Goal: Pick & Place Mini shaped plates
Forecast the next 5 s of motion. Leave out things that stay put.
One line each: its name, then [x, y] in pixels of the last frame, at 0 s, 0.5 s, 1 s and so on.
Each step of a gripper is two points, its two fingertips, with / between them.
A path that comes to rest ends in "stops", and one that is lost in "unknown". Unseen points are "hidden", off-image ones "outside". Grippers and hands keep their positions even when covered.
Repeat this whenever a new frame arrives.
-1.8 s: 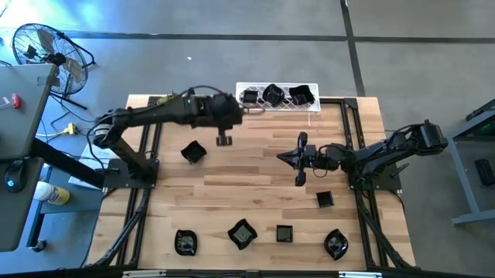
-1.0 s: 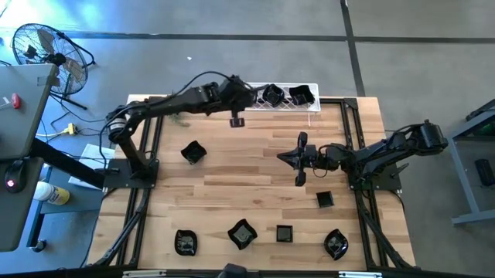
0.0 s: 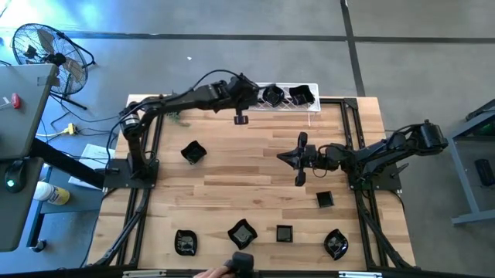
robot's left gripper: [248, 100]/[248, 100] [245, 95]/[246, 101] [245, 95]/[246, 101] [253, 106]/[253, 107] [242, 124]/[242, 124] [229, 131]/[229, 132] [223, 143]/[223, 143] [223, 149]/[223, 149] stops
robot's right gripper: [277, 156]/[277, 156] [277, 156]/[277, 156] [277, 156]/[277, 156] [277, 157]/[277, 157] [278, 157]/[278, 157] [275, 166]/[275, 166] [272, 184]/[273, 182] [272, 195]/[273, 190] [322, 231]/[322, 225] [330, 236]/[328, 231] [332, 235]/[330, 232]

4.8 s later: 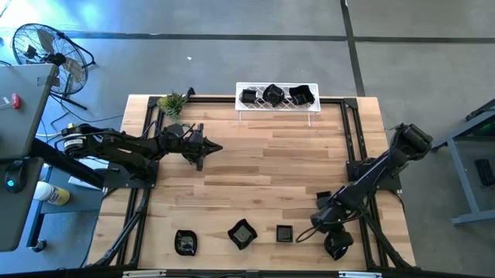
glossy black rounded dish: [336, 244] [331, 246] [326, 248] [294, 202] [271, 165] [273, 160] [274, 157] stops
robot's right gripper: [331, 235]/[329, 231] [331, 235]/[331, 234] [329, 237]/[329, 237] [297, 207]/[297, 207] [269, 159]/[269, 159] [274, 155]/[274, 155] [282, 156]/[287, 156] [276, 166]/[278, 160] [274, 170]/[274, 165] [268, 168]/[268, 167] [260, 158]/[263, 156]

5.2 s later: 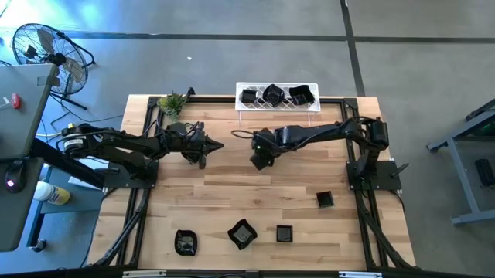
glossy black rounded dish: [269, 156] [266, 156] [265, 156] [264, 156] [262, 156] [261, 148] [262, 127] [269, 120] stops
robot's right gripper: [264, 155]/[269, 151] [273, 153]/[277, 152] [272, 154]/[275, 153] [272, 154]/[274, 154] [269, 155]/[270, 155] [266, 145]/[266, 145] [281, 92]/[282, 92] [274, 120]/[274, 120] [267, 156]/[267, 156] [256, 156]/[256, 156] [265, 139]/[265, 139]

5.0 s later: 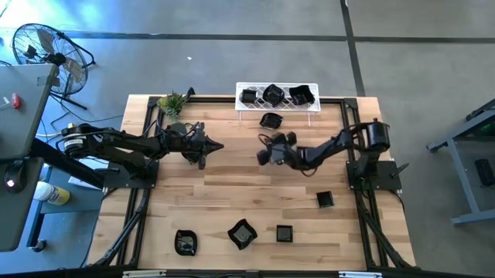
glossy black rounded dish: [271, 121] [271, 121] [272, 122] [272, 126] [273, 139] [272, 150] [271, 154] [271, 156] [271, 158] [267, 143] [269, 114]
robot's right gripper: [265, 139]/[265, 139] [266, 134]/[270, 129] [271, 131]/[273, 128] [270, 133]/[270, 133] [275, 149]/[275, 148] [267, 157]/[269, 156] [276, 153]/[281, 151] [280, 157]/[282, 157] [280, 157]/[280, 157] [275, 147]/[275, 147] [284, 96]/[284, 96]

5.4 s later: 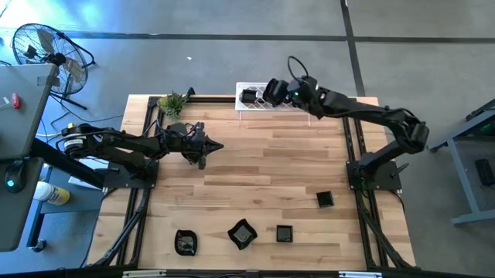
small black square plate: [285, 233] [285, 233] [285, 233] [285, 233] [285, 233] [285, 233] [285, 233] [285, 234] [284, 234] [274, 212] [260, 176]
robot's right gripper: [287, 93]/[287, 93] [286, 94]/[286, 95] [286, 93]/[286, 93] [281, 92]/[283, 92] [267, 136]/[267, 136] [271, 188]/[272, 186] [284, 223]/[285, 218] [283, 227]/[283, 225] [284, 229]/[284, 227] [276, 217]/[276, 216] [259, 161]/[259, 161]

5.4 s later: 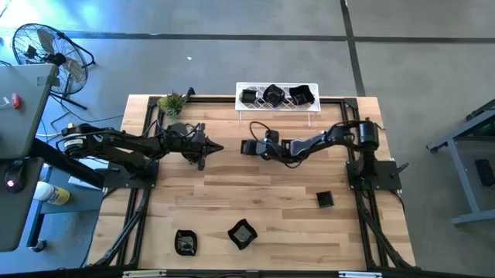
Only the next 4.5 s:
small black square plate: [248, 147] [245, 146] [245, 146] [245, 146] [245, 146] [244, 146] [243, 147] [244, 137] [247, 113] [250, 93]
robot's left gripper: [223, 148]/[223, 148] [225, 148]/[225, 148] [235, 153]/[235, 153] [244, 151]/[244, 155] [244, 150]/[244, 154] [244, 151]/[244, 155] [244, 153]/[244, 154] [241, 148]/[241, 148] [242, 105]/[242, 105] [249, 101]/[249, 101]
robot's right gripper: [253, 147]/[254, 147] [251, 144]/[253, 144] [253, 153]/[253, 153] [264, 155]/[264, 155] stops

